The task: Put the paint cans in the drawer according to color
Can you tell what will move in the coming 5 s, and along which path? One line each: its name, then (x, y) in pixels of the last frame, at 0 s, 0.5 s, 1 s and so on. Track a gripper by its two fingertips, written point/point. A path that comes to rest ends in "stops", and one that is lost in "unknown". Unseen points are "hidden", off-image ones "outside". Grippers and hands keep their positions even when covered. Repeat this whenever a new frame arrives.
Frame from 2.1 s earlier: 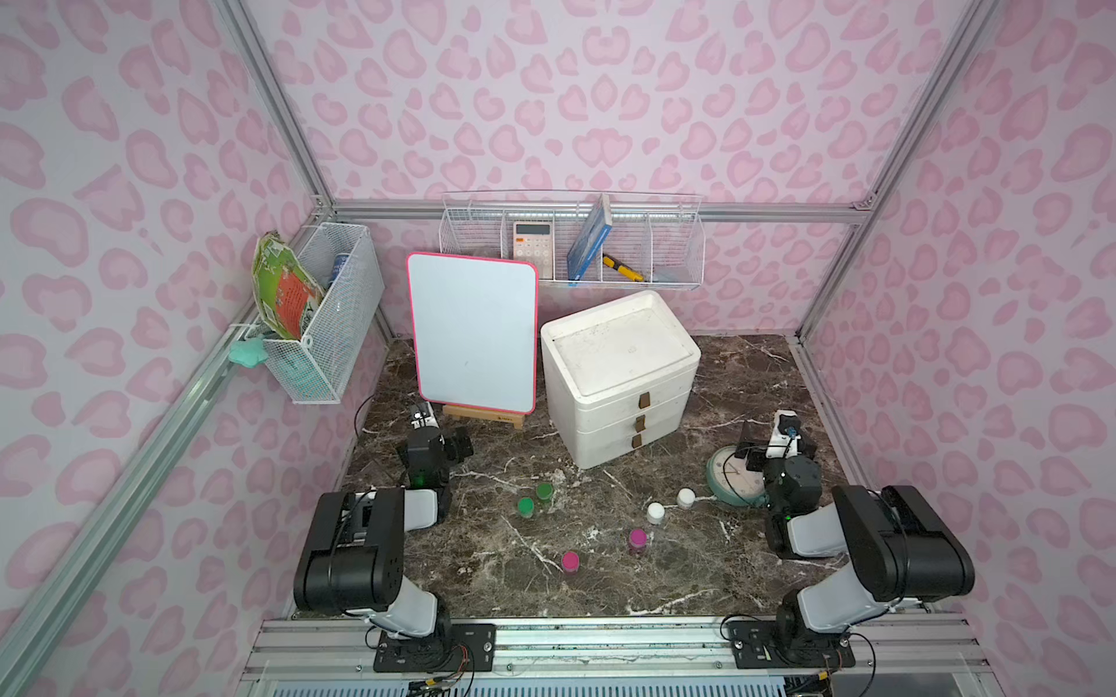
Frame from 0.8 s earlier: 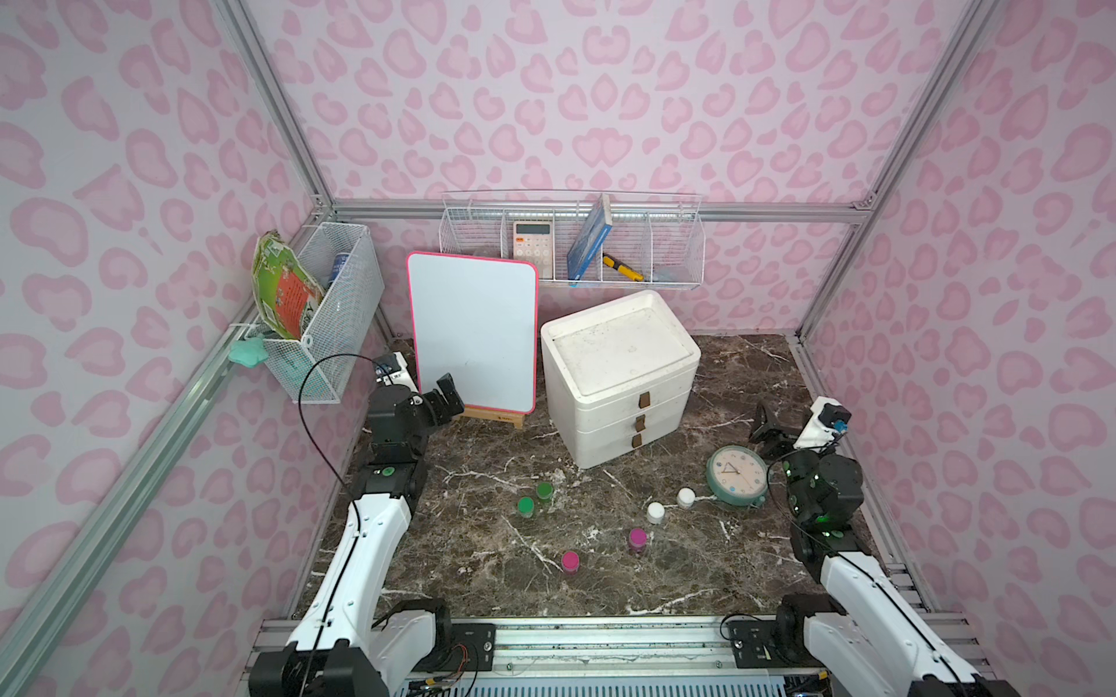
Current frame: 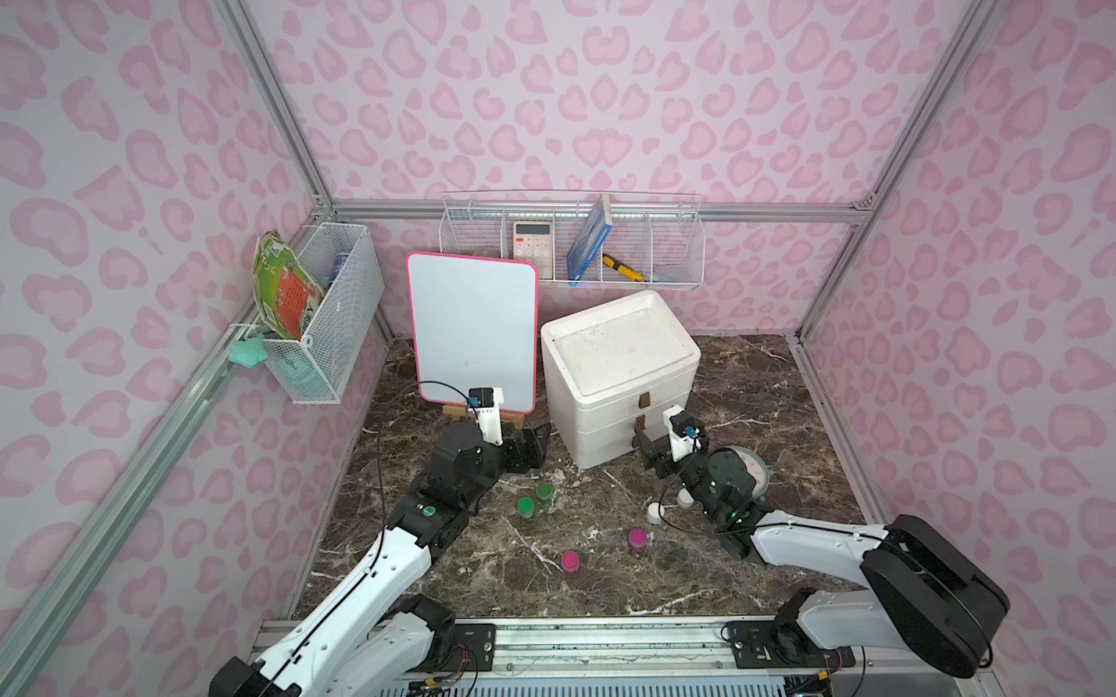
white drawer with brown handle: (633, 390) (633, 390) (633, 390) (634, 392) (638, 399) (646, 408) (651, 413) stops
robot's left gripper: (514, 423)/(548, 425) (535, 399)/(571, 407) (544, 394)/(579, 403) (552, 390)/(588, 401) (557, 389)/(591, 399) (562, 387)/(593, 394) (563, 384)/(593, 390) (521, 391)/(563, 396) (482, 503)/(519, 494) (509, 511)/(544, 506) (519, 506)/(543, 502)
robot's right gripper: (637, 427)/(671, 410) (638, 407)/(664, 395) (639, 405)/(652, 399) (643, 401)/(644, 401) (652, 413)/(653, 413) (664, 429)/(665, 429) (671, 437)/(672, 436) (664, 445)/(694, 430) (683, 446)/(714, 440) stops

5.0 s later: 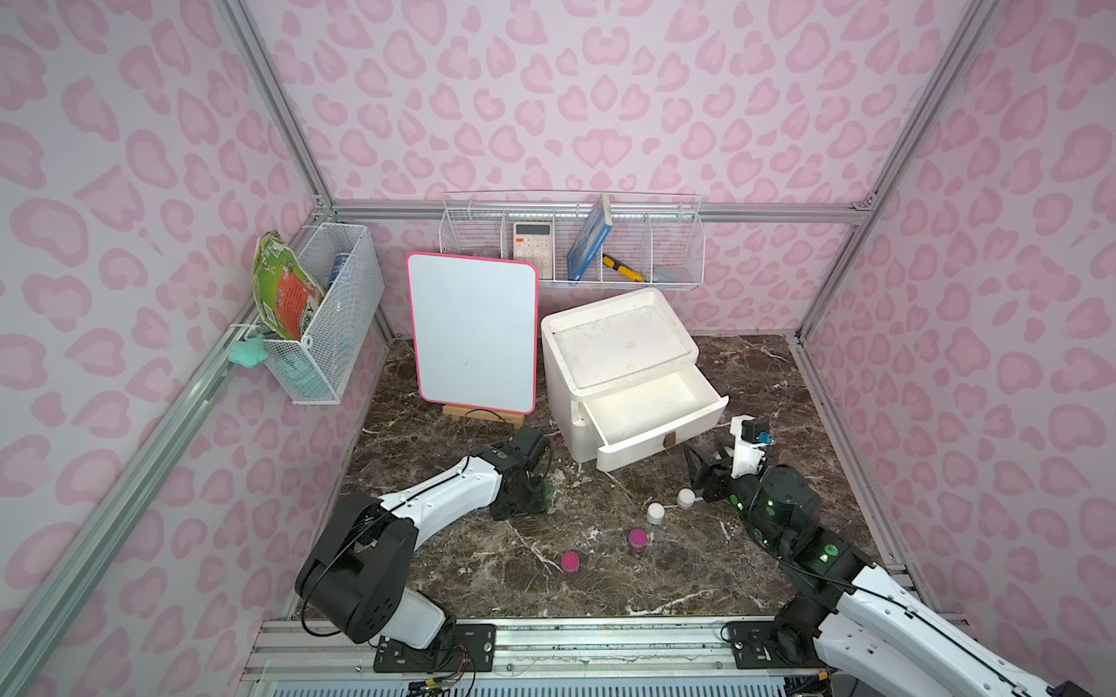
robot's left gripper: (519, 506)/(543, 502) (524, 505)/(539, 502) (527, 475)/(543, 474) (594, 412)/(610, 420) (620, 405)/(633, 415) (617, 408)/(638, 422) (595, 371)/(623, 384) (428, 455)/(458, 442) (418, 496)/(446, 474) (437, 505)/(458, 480) (442, 509)/(461, 484)
robot's right gripper: (685, 444)/(713, 440) (684, 445)/(712, 440) (686, 444)/(713, 439) (690, 443)/(717, 439) (694, 445)/(720, 441) (694, 447)/(721, 443) (683, 429)/(707, 422) (528, 471)/(551, 446) (512, 482)/(543, 466) (527, 486)/(555, 476) (531, 491)/(553, 485)

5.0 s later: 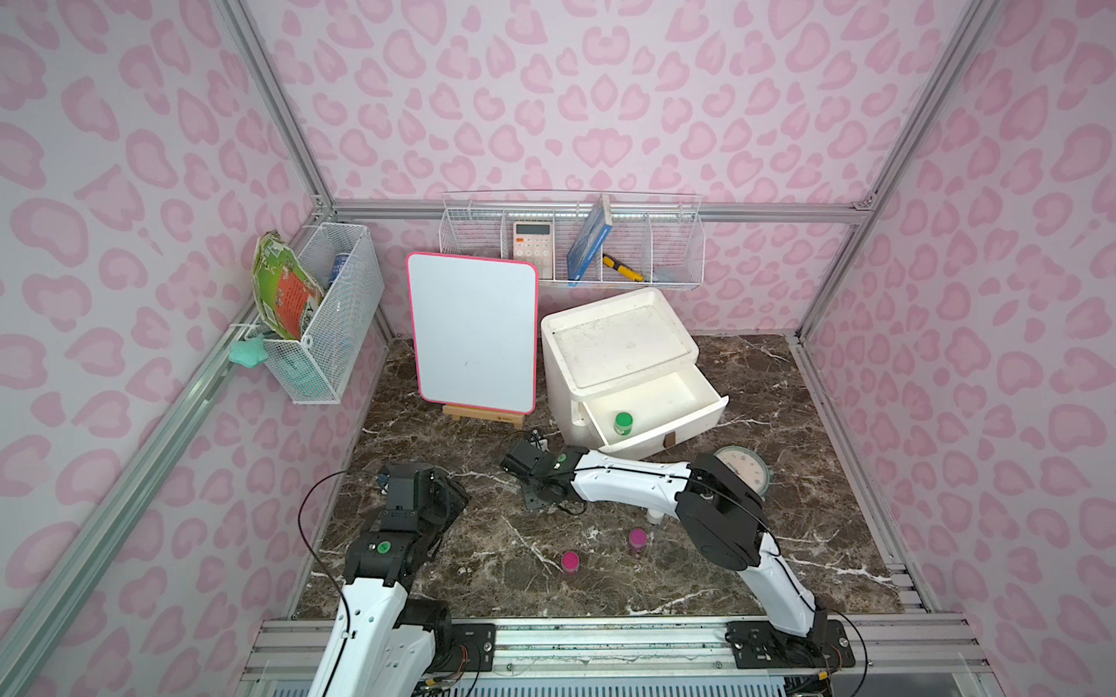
white drawer with brown handle: (652, 415) (652, 415) (652, 415) (652, 415) (652, 415) (652, 415) (652, 415) (652, 415) (652, 414) (649, 408) (642, 395)
green paint can: (623, 423) (623, 423) (623, 423) hidden (623, 423) (623, 423) (623, 423) (623, 423) (623, 423) (622, 416) (614, 401)
robot's left gripper: (442, 509)/(461, 484) (442, 506)/(461, 482) (439, 497)/(459, 475) (473, 474)/(497, 456) (496, 461)/(522, 448) (495, 449)/(522, 436) (502, 399)/(531, 384) (518, 363)/(545, 346) (537, 355)/(561, 343) (554, 356)/(571, 348) (555, 355)/(572, 347)
robot's right gripper: (531, 491)/(553, 485) (530, 489)/(544, 484) (530, 464)/(545, 459) (631, 391)/(647, 388) (660, 396)/(675, 393) (651, 395)/(674, 390) (663, 420)/(694, 407) (670, 463)/(698, 450) (666, 448)/(690, 435) (658, 437)/(680, 425) (642, 413)/(661, 404)

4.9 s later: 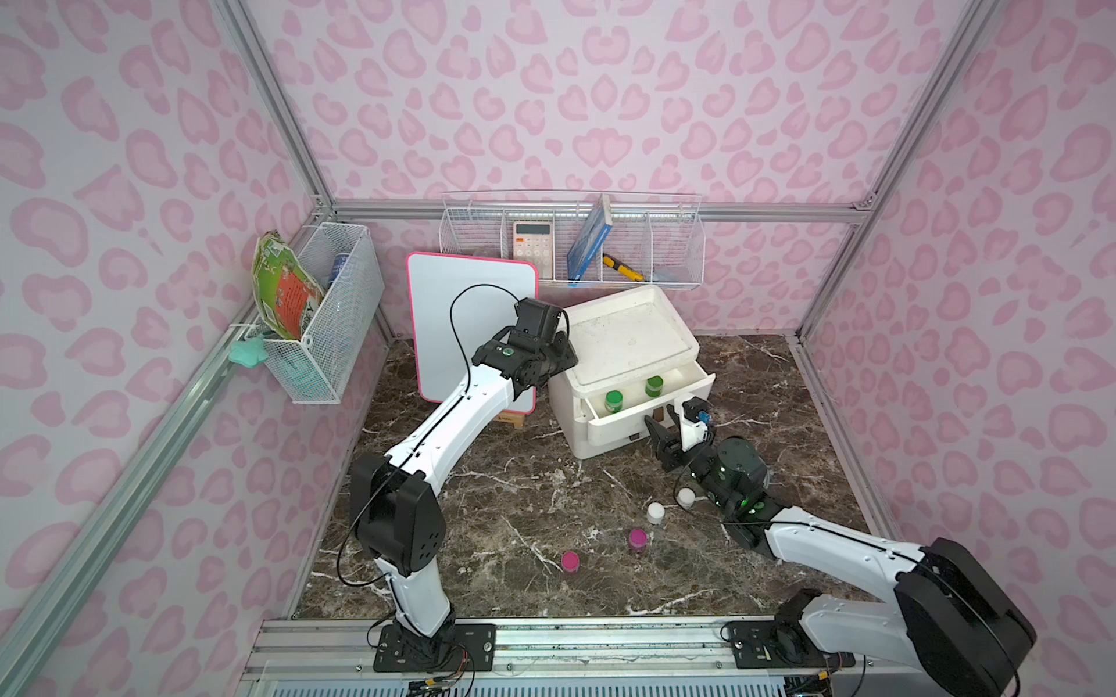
white drawer with brown handle: (631, 413) (631, 409) (631, 409) (631, 409) (631, 409) (631, 409) (636, 416) (643, 429) (649, 434) stops
robot's left gripper: (555, 355)/(572, 347) (557, 355)/(573, 347) (557, 353)/(573, 345) (557, 353)/(573, 344) (557, 353)/(573, 344) (557, 352)/(573, 344) (557, 352)/(573, 344) (557, 352)/(572, 344) (557, 352)/(572, 343) (556, 354)/(576, 343) (513, 406)/(541, 398)
robot's right gripper: (646, 418)/(666, 408) (630, 396)/(649, 388) (628, 395)/(654, 385) (643, 436)/(665, 428) (630, 415)/(648, 409) (636, 414)/(637, 414) (646, 433)/(647, 433) (656, 454)/(658, 453) (664, 465)/(665, 465) (656, 468)/(678, 458) (678, 447)/(700, 446)

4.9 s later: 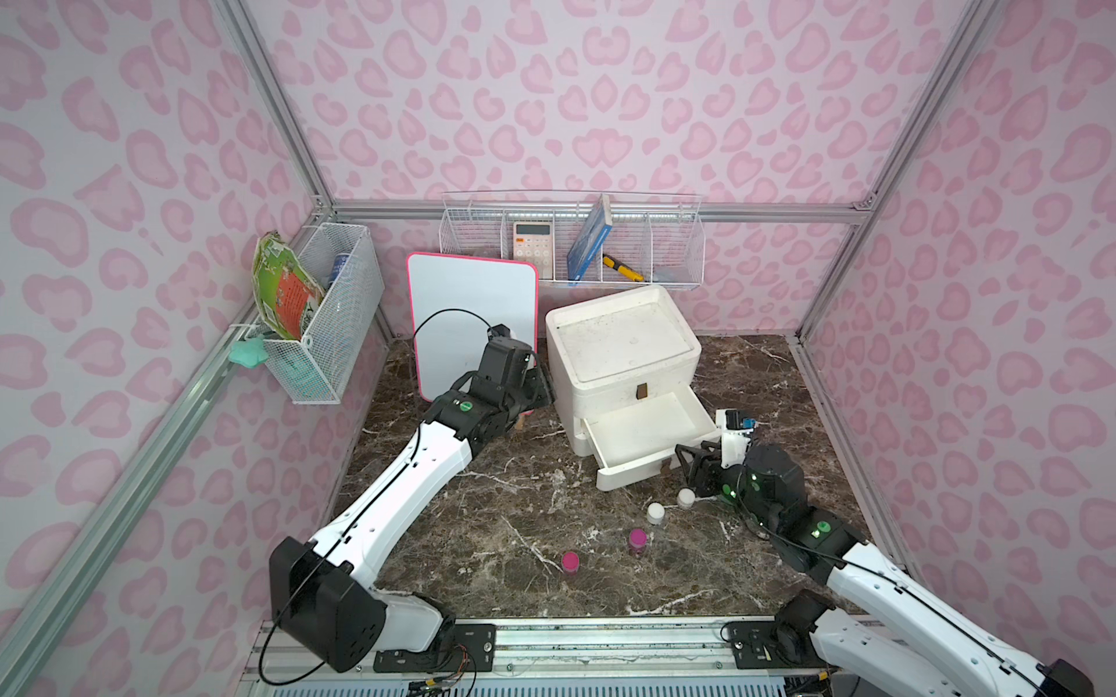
pink paint can: (570, 561) (570, 561) (570, 561) hidden hidden hidden hidden hidden (624, 450) stops
robot's left gripper: (520, 384)/(549, 375) (534, 504)/(566, 506) (568, 545)/(596, 553) (568, 558)/(589, 565) (565, 549)/(581, 555) (595, 454)/(609, 465) (616, 421)/(624, 436) (623, 433)/(630, 447) (626, 424)/(638, 447) (594, 397)/(619, 417) (512, 439)/(539, 433)
robot's right gripper: (677, 447)/(700, 444) (677, 447)/(700, 446) (683, 446)/(706, 446) (683, 449)/(706, 449) (684, 450)/(706, 451) (686, 449)/(708, 449) (693, 446)/(715, 447) (696, 445)/(717, 447) (698, 447)/(720, 448) (648, 481)/(667, 472) (630, 543)/(654, 530)

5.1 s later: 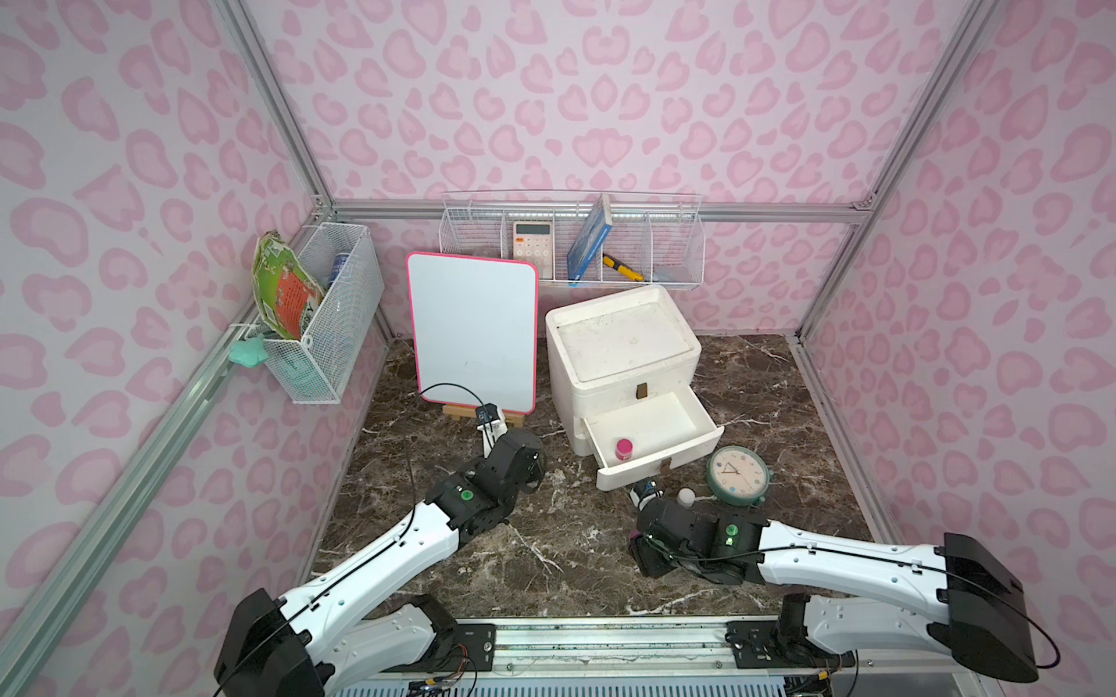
magenta paint can: (636, 538) hidden hidden hidden hidden (682, 437) hidden hidden (661, 434) stops
robot's left gripper: (507, 451)/(532, 442) (510, 469)/(533, 457) (510, 468)/(532, 456) (509, 469)/(531, 457) (507, 467)/(528, 456) (506, 464)/(528, 453) (503, 466)/(525, 455) (503, 466)/(525, 455) (511, 414)/(542, 404) (524, 353)/(560, 339) (532, 345)/(563, 331)
robot's right gripper: (630, 549)/(656, 537) (628, 544)/(650, 535) (627, 536)/(643, 530) (624, 543)/(636, 537) (615, 504)/(628, 498) (675, 424)/(688, 423) (658, 432)/(671, 430) (652, 431)/(669, 426) (657, 447)/(679, 437) (665, 494)/(691, 481) (662, 482)/(686, 473)

